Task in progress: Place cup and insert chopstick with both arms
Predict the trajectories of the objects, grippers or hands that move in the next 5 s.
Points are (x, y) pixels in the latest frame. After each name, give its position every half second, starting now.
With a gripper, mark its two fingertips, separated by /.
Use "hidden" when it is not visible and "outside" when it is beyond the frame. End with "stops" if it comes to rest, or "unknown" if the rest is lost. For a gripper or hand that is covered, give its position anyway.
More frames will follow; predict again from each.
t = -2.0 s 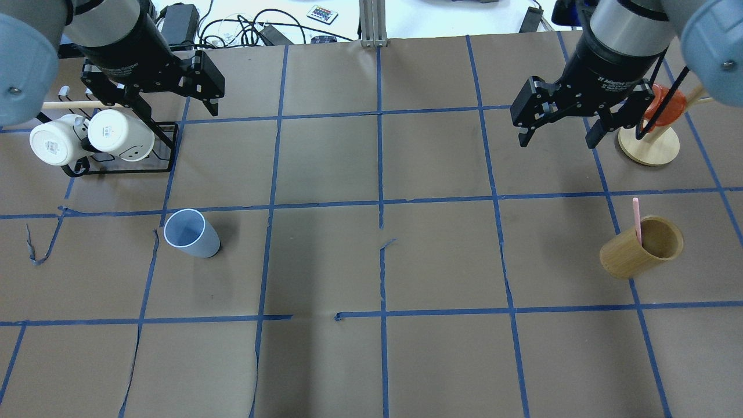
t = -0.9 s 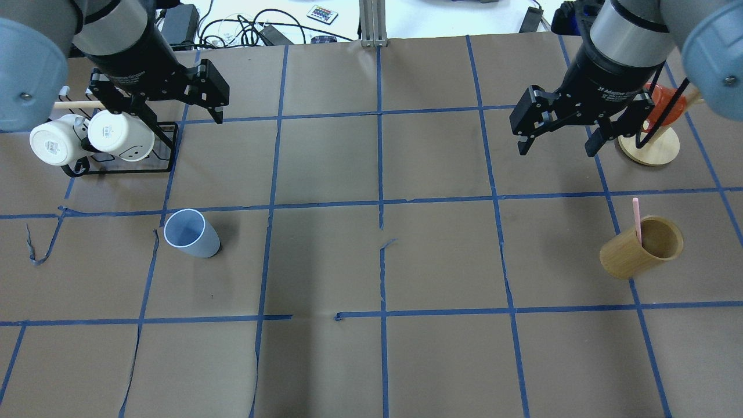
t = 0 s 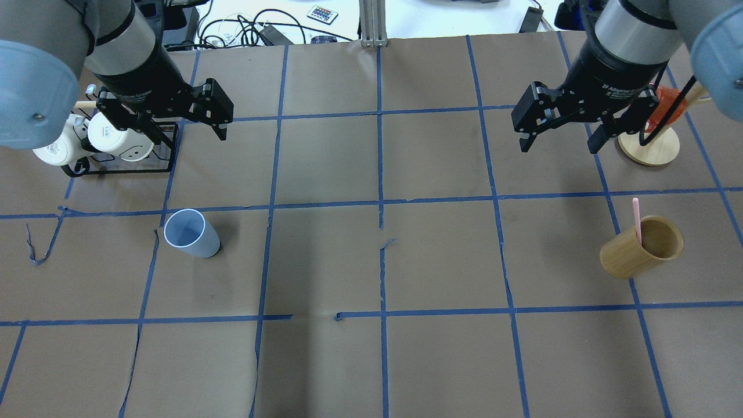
light blue cup: (192, 233) (192, 233) (192, 233) (192, 233) (192, 233) (192, 233) (192, 233) (192, 233) (192, 233) (192, 233) (206, 219)
robot's left gripper: (162, 139)/(221, 134) (164, 140)/(222, 135) (164, 140)/(223, 135) (164, 140)/(223, 134) (163, 140)/(222, 135) (144, 149)/(201, 149) (108, 188)/(158, 185) (122, 208)/(168, 205) (137, 227)/(178, 223) (159, 233)/(173, 232) (184, 217)/(186, 217)
robot's right gripper: (525, 147)/(587, 149) (525, 147)/(587, 149) (524, 146)/(586, 148) (523, 151)/(585, 154) (527, 155)/(589, 157) (578, 161)/(645, 160) (628, 173)/(690, 187) (604, 167)/(656, 193) (606, 167)/(653, 196) (605, 169)/(647, 203) (610, 189)/(644, 216)

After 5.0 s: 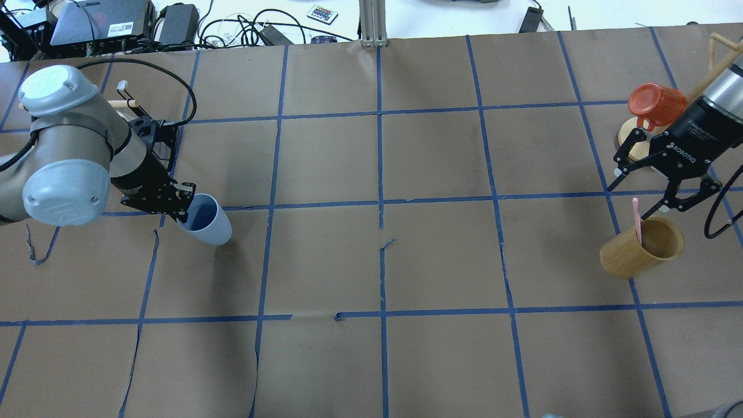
light blue cup: (206, 219) (292, 194) (356, 183) (368, 188) (373, 192) stops
pink chopstick: (639, 230) (639, 230) (639, 230) (639, 222) (643, 207) (649, 204) (658, 190) (619, 153) (513, 99) (463, 103) (412, 108)
bamboo holder cup: (641, 247) (641, 247) (641, 247) (638, 231) (634, 205) (641, 206) stops
robot's left gripper: (184, 217)/(186, 217) (269, 192)/(271, 191) (334, 187)/(336, 186) (346, 190)/(348, 189) (354, 195)/(356, 195) (351, 191)/(362, 187) (310, 151)/(352, 139) (214, 137)/(265, 132) (190, 146)/(245, 140) (184, 144)/(240, 139) (180, 145)/(236, 139)
robot's right gripper: (610, 189)/(644, 216) (613, 199)/(641, 222) (621, 206)/(640, 221) (626, 212)/(632, 217) (643, 210)/(648, 214) (651, 206)/(655, 210) (651, 182)/(656, 187) (628, 127)/(632, 133) (507, 59)/(509, 65) (436, 40)/(437, 46) (389, 63)/(389, 68)

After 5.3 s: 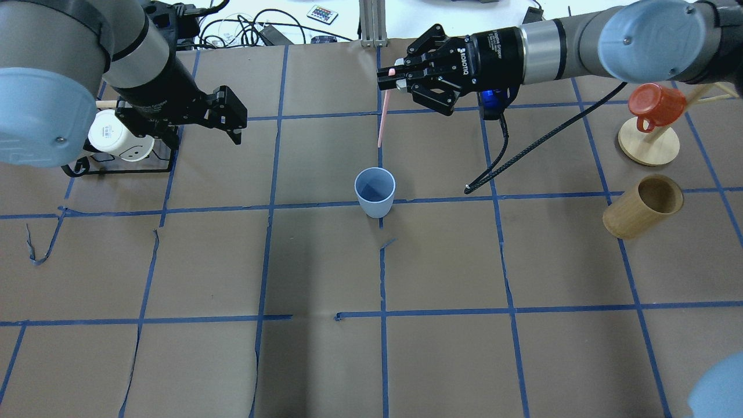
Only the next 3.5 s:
pink chopstick: (383, 110) (379, 127) (381, 138) (384, 147) (387, 156) (390, 165) stops
robot's right gripper: (377, 77)/(378, 83) (371, 92)/(372, 97) (373, 105)/(374, 109) (372, 104)/(374, 111) (375, 85)/(381, 120) (410, 92)/(429, 139) (457, 96)/(494, 137) (523, 120)/(582, 132)

